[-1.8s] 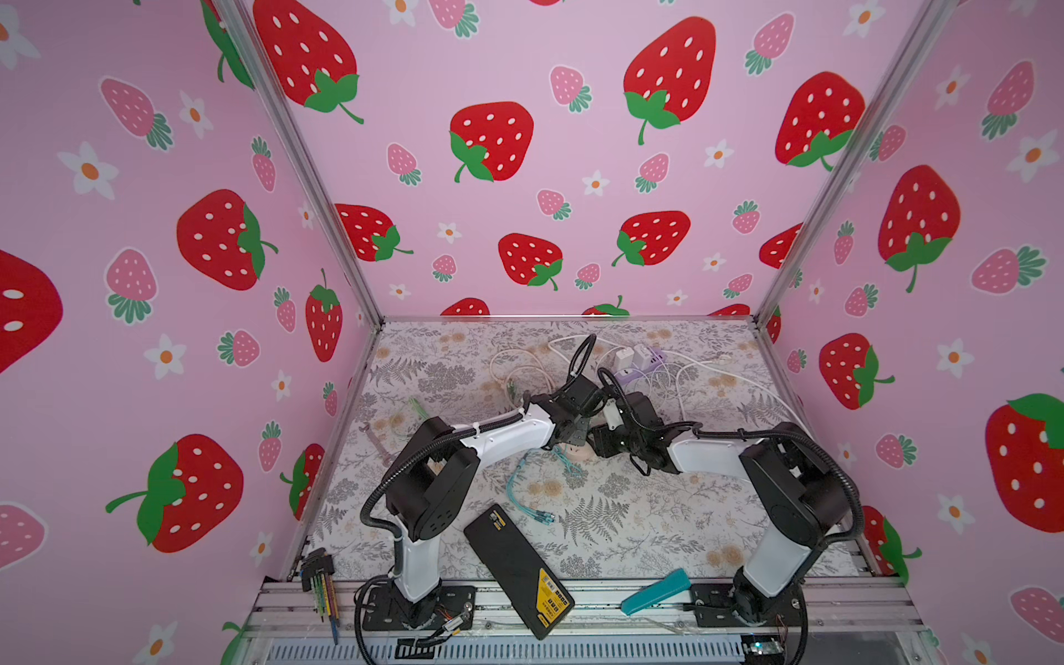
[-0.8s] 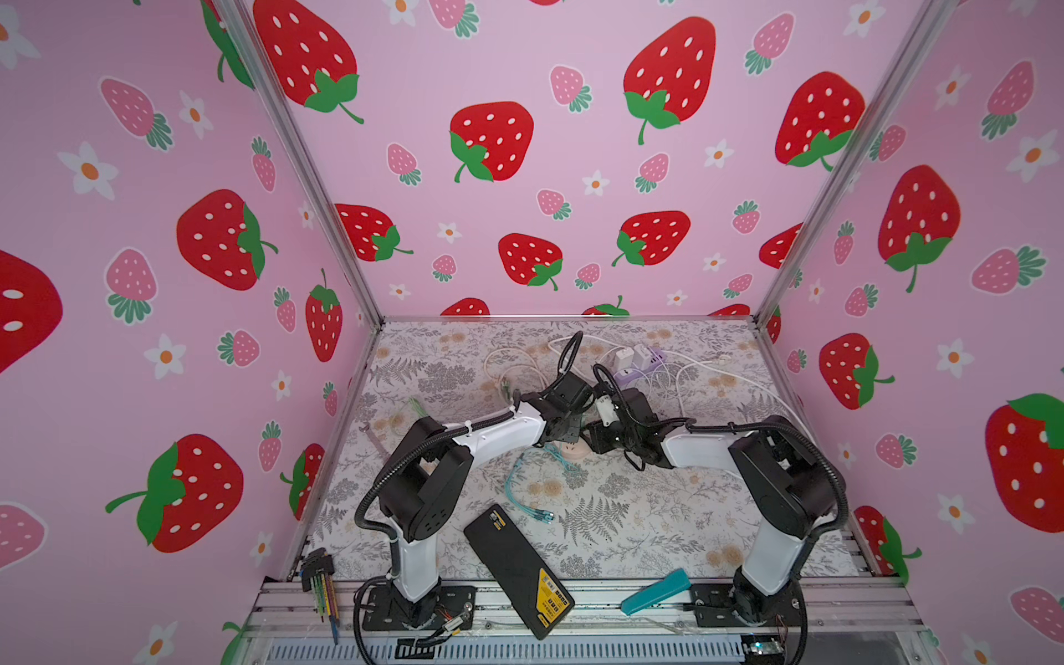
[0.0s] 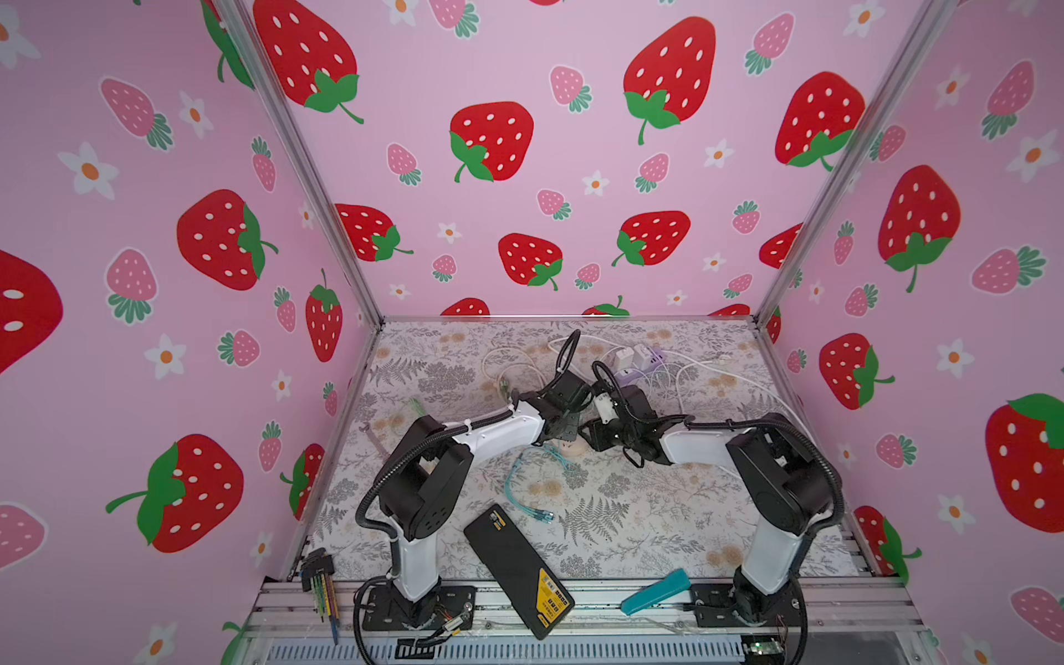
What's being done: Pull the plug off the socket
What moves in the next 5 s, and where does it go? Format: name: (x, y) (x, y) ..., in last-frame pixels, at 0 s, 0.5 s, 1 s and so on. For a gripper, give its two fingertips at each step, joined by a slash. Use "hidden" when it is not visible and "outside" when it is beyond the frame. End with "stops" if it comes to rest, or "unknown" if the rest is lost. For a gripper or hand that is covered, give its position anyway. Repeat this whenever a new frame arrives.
left gripper: (560, 429)/(575, 434) (552, 429)/(567, 432) (560, 429)/(575, 434) (559, 428)/(574, 433) (557, 426)/(572, 431) (553, 425)/(568, 429) (549, 424)/(564, 427) stops

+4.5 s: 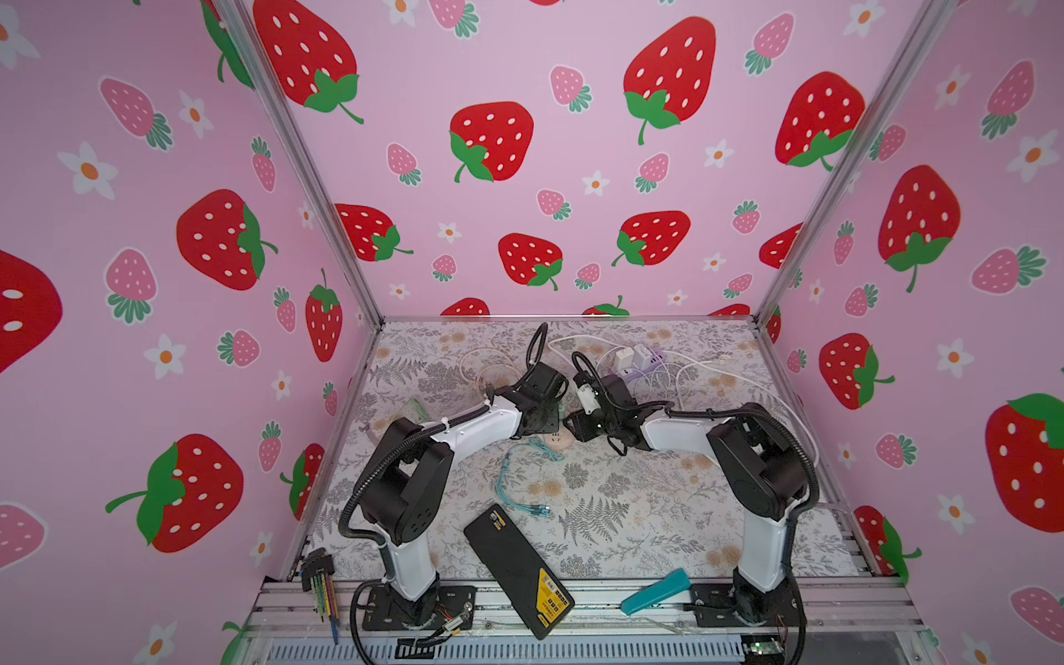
left gripper: (540, 422)/(555, 426) (540, 422)/(555, 426) (544, 421)/(559, 426) (546, 420)/(561, 425) (542, 415)/(557, 420) (505, 396)/(519, 397) (455, 383)/(468, 375) (452, 387)/(465, 378) (448, 391)/(462, 381) (446, 393)/(459, 382) (446, 386)/(458, 373)

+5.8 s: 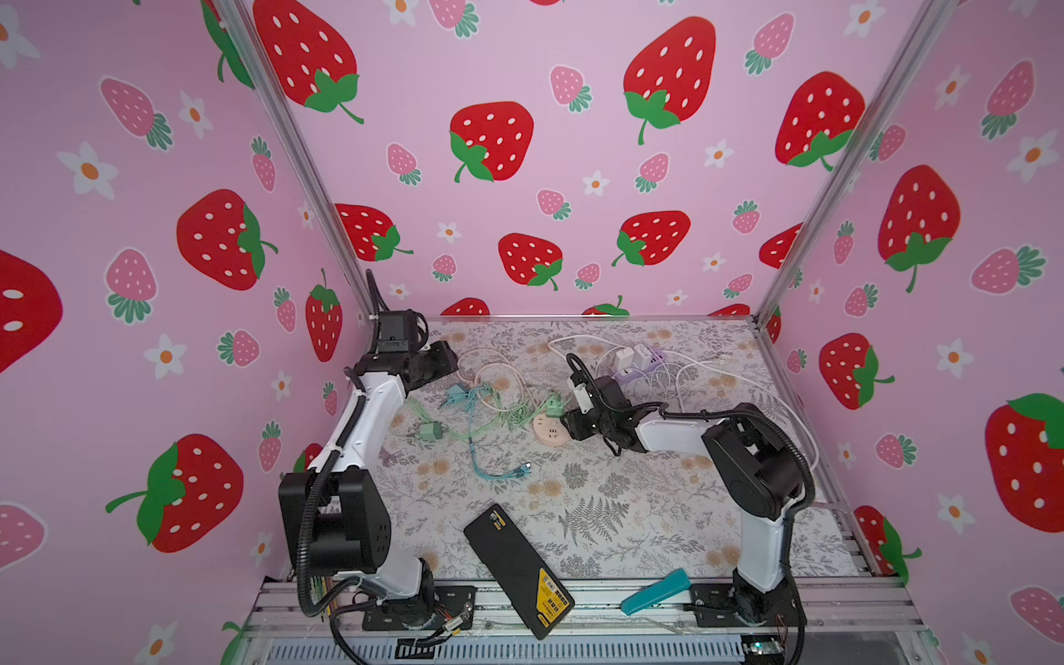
round pink socket: (552, 427) (554, 427) (555, 426) (555, 426) (556, 425) (560, 424) (564, 426) (569, 428) (578, 434) (584, 440) (585, 442)
left gripper: (446, 376)/(457, 357) (509, 401)/(522, 382) (537, 420)/(554, 402) (543, 421)/(558, 405) (547, 415)/(562, 402) (550, 413)/(563, 402) (554, 415)/(567, 406) (559, 419)/(572, 412) (568, 425)/(581, 419) (574, 430)/(587, 423) (576, 432)/(589, 425)
right gripper: (572, 439)/(562, 419) (590, 448)/(580, 427) (603, 461)/(593, 439) (609, 467)/(598, 445) (609, 465)/(598, 444) (609, 465)/(598, 444) (607, 466)/(596, 446) (605, 466)/(594, 446) (606, 459)/(596, 438) stops

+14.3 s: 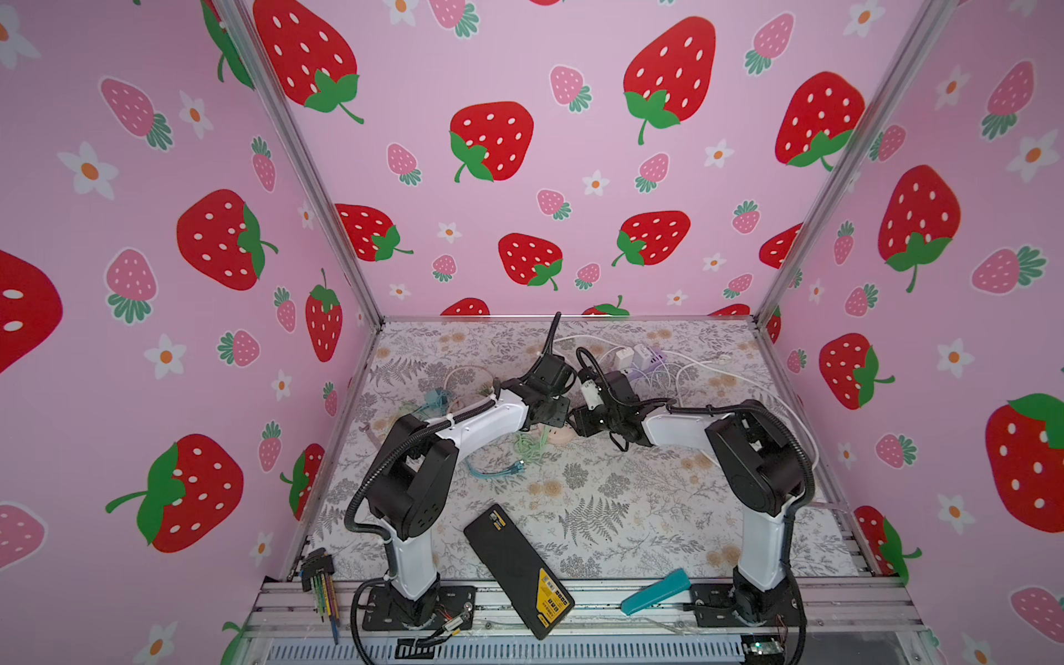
round pink socket: (559, 426) (557, 422) (557, 422) (558, 422) (561, 423) (565, 426) (568, 428) (569, 429) hidden hidden (574, 394)
green plug with cable: hidden (537, 398) (510, 388) (493, 383) (485, 382) (481, 382) (481, 382) hidden (481, 382) stops
left gripper: (554, 417)/(567, 411) (535, 396)/(548, 391) (504, 388)/(518, 381) (486, 384)/(498, 375) (478, 385)/(490, 373) (464, 379)/(476, 363) (478, 391)/(492, 372) (536, 438)/(555, 419) (561, 452)/(584, 439) (565, 443)/(595, 437) (563, 416)/(591, 411)
right gripper: (577, 436)/(567, 416) (575, 436)/(565, 416) (575, 436)/(565, 416) (578, 437)/(567, 417) (583, 441)/(571, 421) (586, 444)/(575, 424) (588, 440)/(578, 420) (604, 440)/(593, 417) (626, 444)/(618, 419) (638, 436)/(632, 410) (644, 434)/(640, 407)

